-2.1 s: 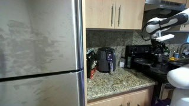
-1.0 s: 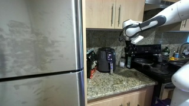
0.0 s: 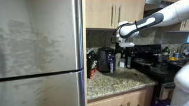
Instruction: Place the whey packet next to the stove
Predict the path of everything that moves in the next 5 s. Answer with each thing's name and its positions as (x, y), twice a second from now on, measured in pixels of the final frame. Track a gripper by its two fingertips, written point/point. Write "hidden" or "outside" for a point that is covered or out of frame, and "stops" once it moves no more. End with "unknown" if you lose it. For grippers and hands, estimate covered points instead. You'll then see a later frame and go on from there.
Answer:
gripper: (121, 58)/(114, 59) (107, 53)/(100, 50) (104, 51)/(97, 48) (96, 51)/(91, 47) (95, 52)/(90, 47) (93, 52)/(88, 47) (92, 51)/(87, 47) (95, 53)/(89, 50) (95, 52)/(89, 48) (96, 53)/(90, 50) (95, 54)/(89, 50)

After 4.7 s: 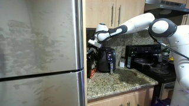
gripper: (96, 53)/(90, 50) (94, 54)/(88, 51) (95, 55)/(88, 51) (95, 55)/(89, 51) (92, 53)/(87, 48) (91, 52)/(86, 47) (90, 51)/(86, 46) (90, 52)/(86, 47) (91, 54)/(86, 49) (90, 58)/(87, 54) (90, 56)/(89, 55)

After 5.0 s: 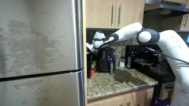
black and red whey packet: (90, 64) (90, 64) (89, 65) (96, 64) (110, 62) (122, 58) (129, 60) (133, 61) (137, 61) (141, 60) (139, 60)
gripper: (90, 56)/(89, 55) (91, 56)/(91, 56) (91, 55)/(91, 55) (96, 52)/(96, 52) (107, 49)/(107, 49) (122, 45)/(122, 45) (133, 45)/(133, 45) (140, 49)/(140, 49) (149, 47)/(148, 47) (143, 50)/(143, 50) (138, 52)/(138, 52)

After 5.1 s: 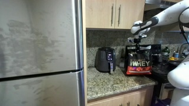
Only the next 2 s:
black and red whey packet: (139, 60) (137, 61) (132, 61) (133, 62) (136, 64)
gripper: (138, 52)/(138, 52) (136, 53)/(136, 53) (133, 52)/(133, 52) (132, 53)/(132, 53) (139, 54)/(139, 54)

